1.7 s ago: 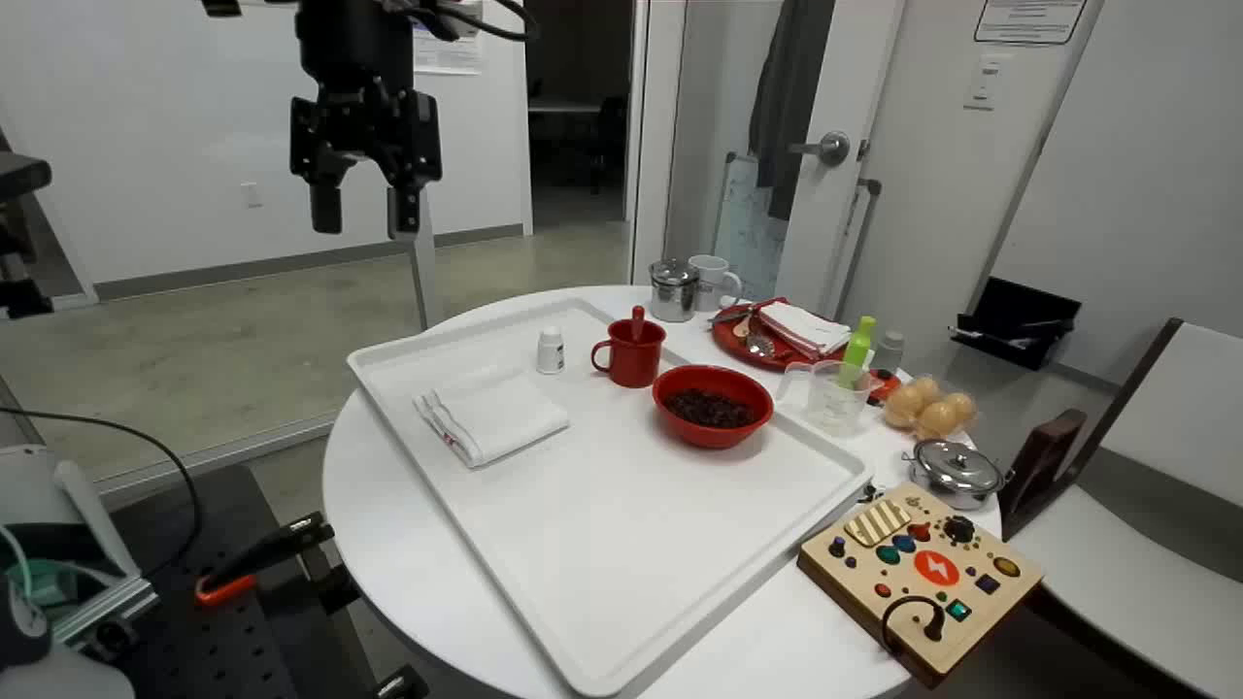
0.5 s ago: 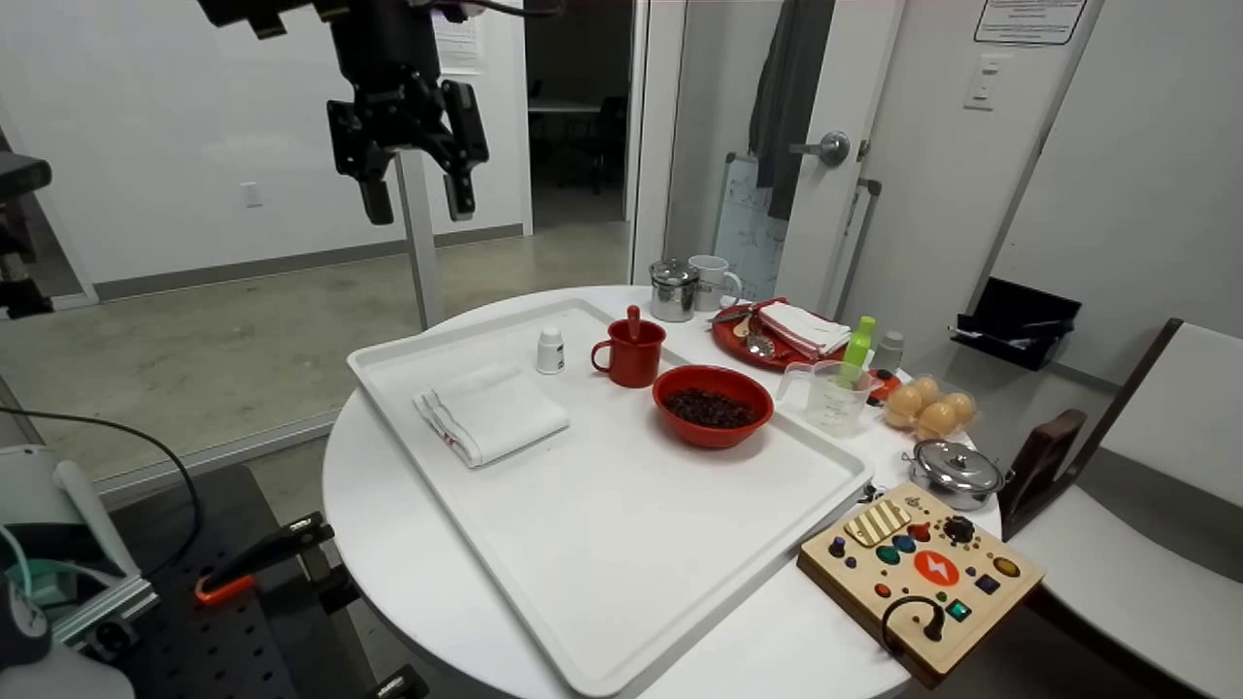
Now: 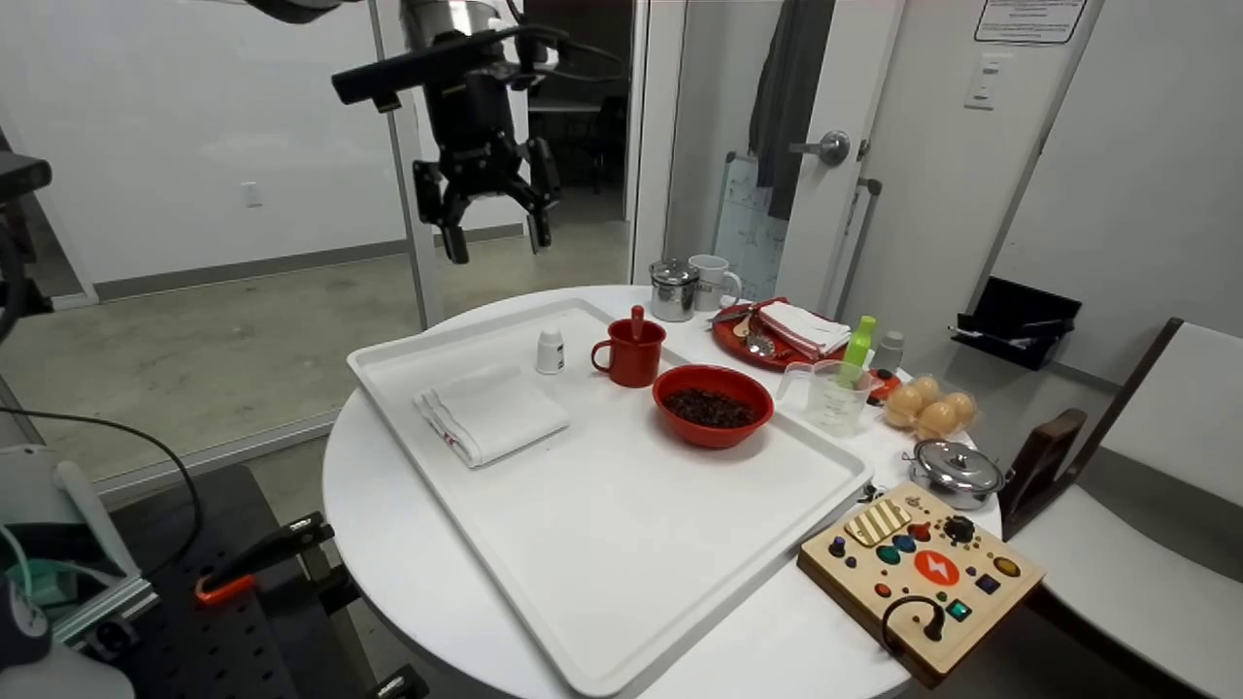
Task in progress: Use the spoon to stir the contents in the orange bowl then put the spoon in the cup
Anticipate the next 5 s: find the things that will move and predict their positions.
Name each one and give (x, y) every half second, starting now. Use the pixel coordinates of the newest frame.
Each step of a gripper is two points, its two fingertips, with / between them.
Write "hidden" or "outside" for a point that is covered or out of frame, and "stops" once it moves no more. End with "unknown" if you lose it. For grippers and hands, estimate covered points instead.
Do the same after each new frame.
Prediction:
gripper: (542, 252)/(469, 263) (614, 203)/(542, 222) (634, 210)/(563, 226) (625, 234)/(555, 244) (625, 276)/(562, 281) (638, 305)/(575, 308) (641, 316)/(579, 319) (645, 297)/(584, 302) (672, 292)/(610, 297) (678, 301)/(619, 305) (678, 307)/(618, 311)

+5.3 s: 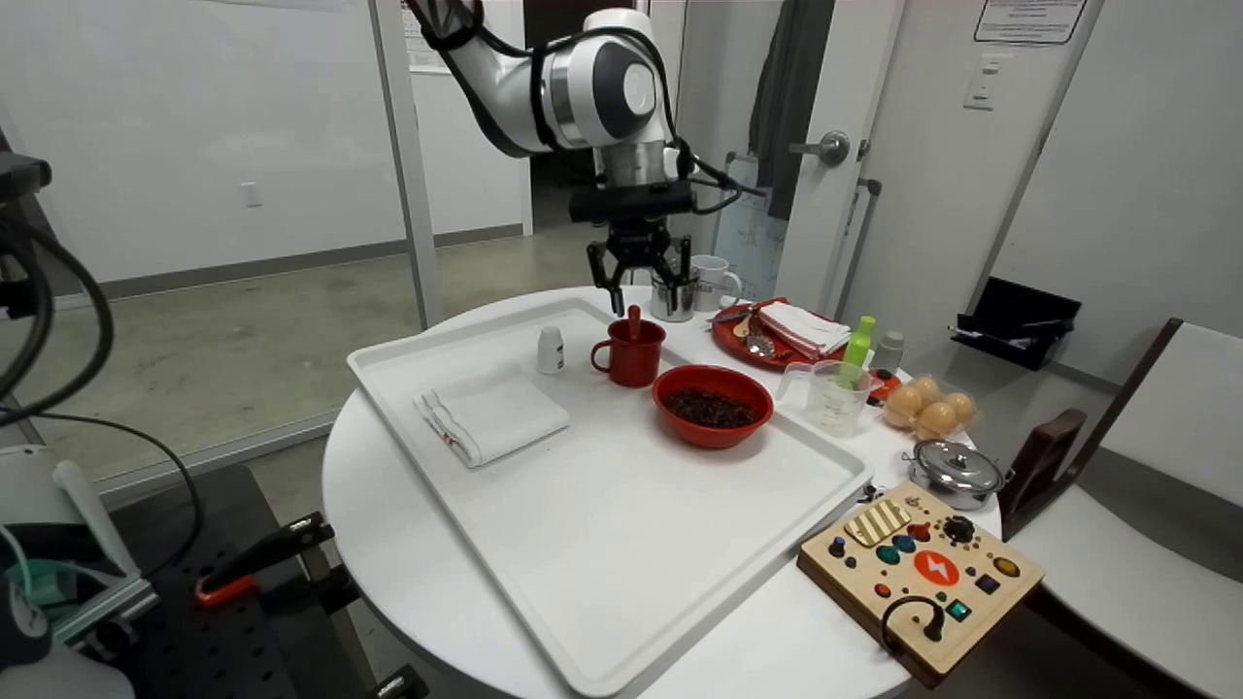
red-handled metal spoon: (635, 342) (647, 342) (647, 340) (650, 301) (658, 279) (668, 281) (679, 319) (693, 338) (705, 359) (688, 360) (663, 348)
orange-red bowl of beans: (711, 406) (711, 406) (711, 406) (711, 406) (711, 406) (711, 406) (711, 406) (711, 406) (710, 405) (699, 399) (683, 391)
gripper: (671, 314)/(624, 316) (652, 321)/(638, 321) (650, 318)/(637, 318) (656, 277)/(641, 278) (665, 220)/(648, 223) (666, 240)/(650, 244) (685, 276)/(670, 279) (695, 302)/(680, 305) (709, 327)/(694, 330) (690, 330)/(675, 333) (656, 310)/(642, 313)

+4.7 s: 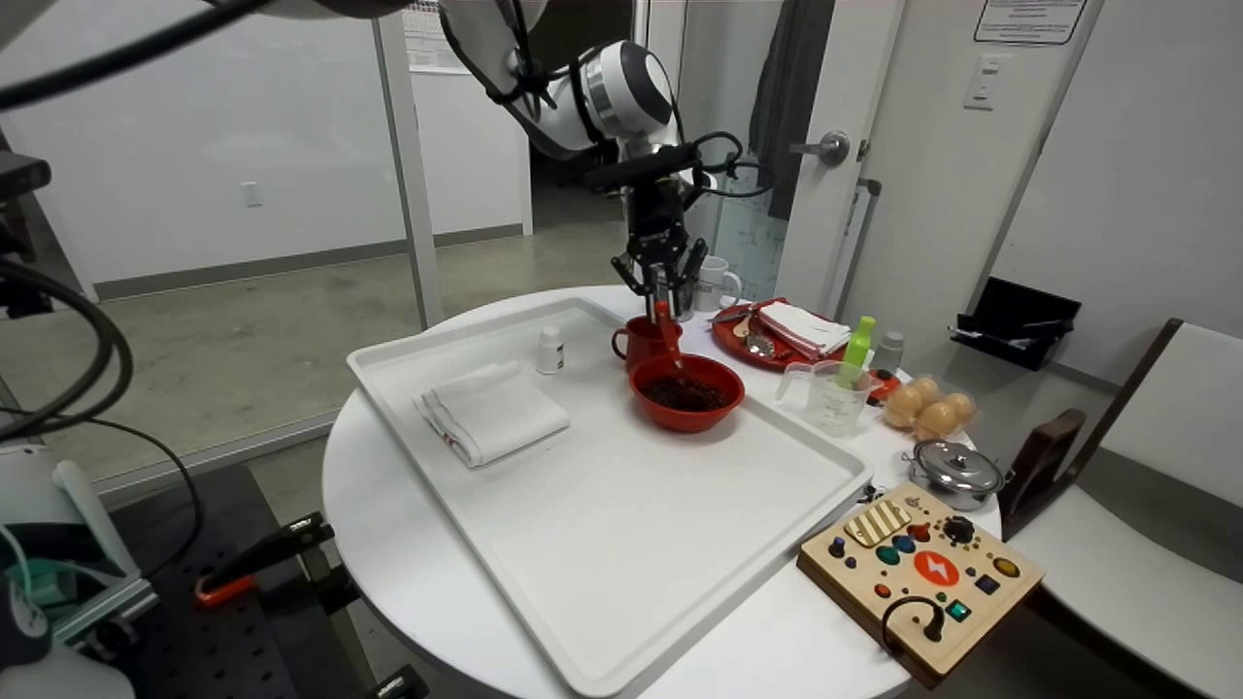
red-handled metal spoon: (674, 353) (654, 343) (667, 345) (690, 354) (675, 349) (647, 336) (660, 339) (682, 348) (674, 342) (672, 330) (670, 302)
gripper: (675, 321)/(661, 324) (646, 303)/(632, 306) (667, 305)/(653, 308) (702, 330)/(687, 333) (681, 317)/(667, 319) (642, 301)/(629, 303) (663, 308)/(649, 311) (689, 322)/(675, 324) (677, 312)/(663, 314) (673, 303)/(659, 306) (673, 268)/(659, 271)

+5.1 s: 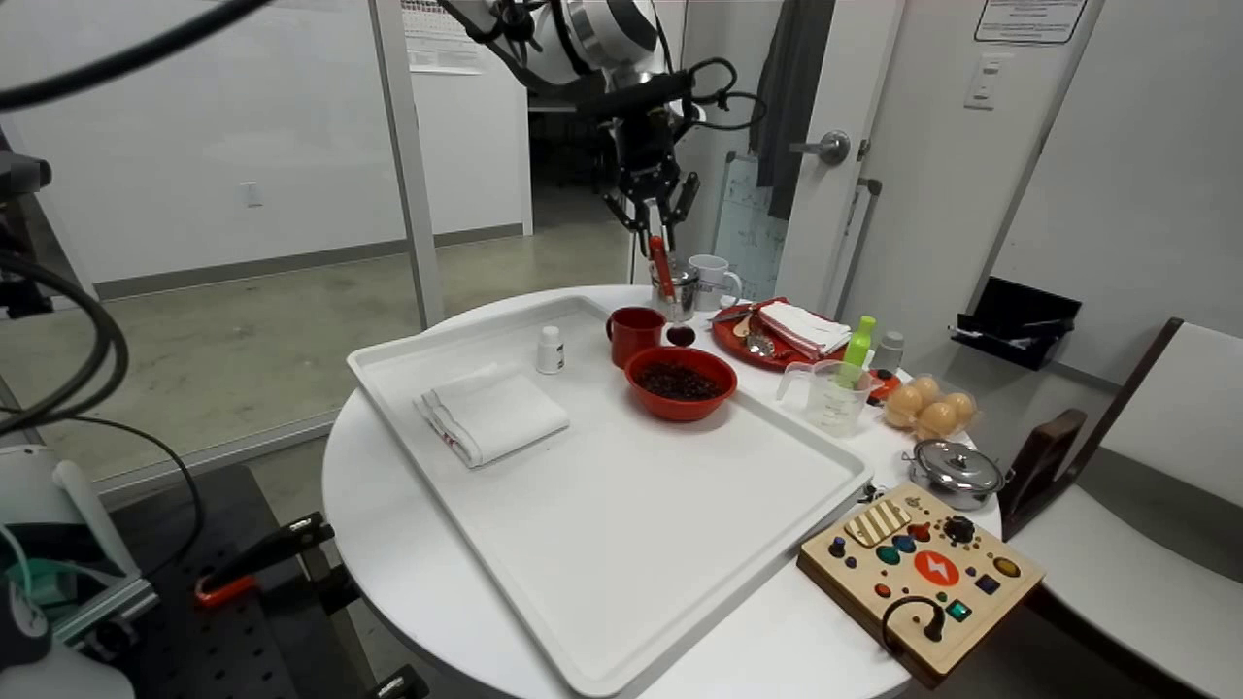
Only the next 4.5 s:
red-handled metal spoon: (668, 291) (657, 265) (637, 247) (615, 255) (613, 275) (621, 291) (635, 323) stops
gripper: (670, 257)/(656, 260) (658, 230)/(644, 234) (637, 213)/(623, 217) (611, 221)/(598, 225) (611, 241)/(598, 245) (622, 258)/(609, 262) (637, 290)/(625, 293) (643, 281)/(612, 290) (653, 261)/(608, 276) (660, 237)/(605, 256)

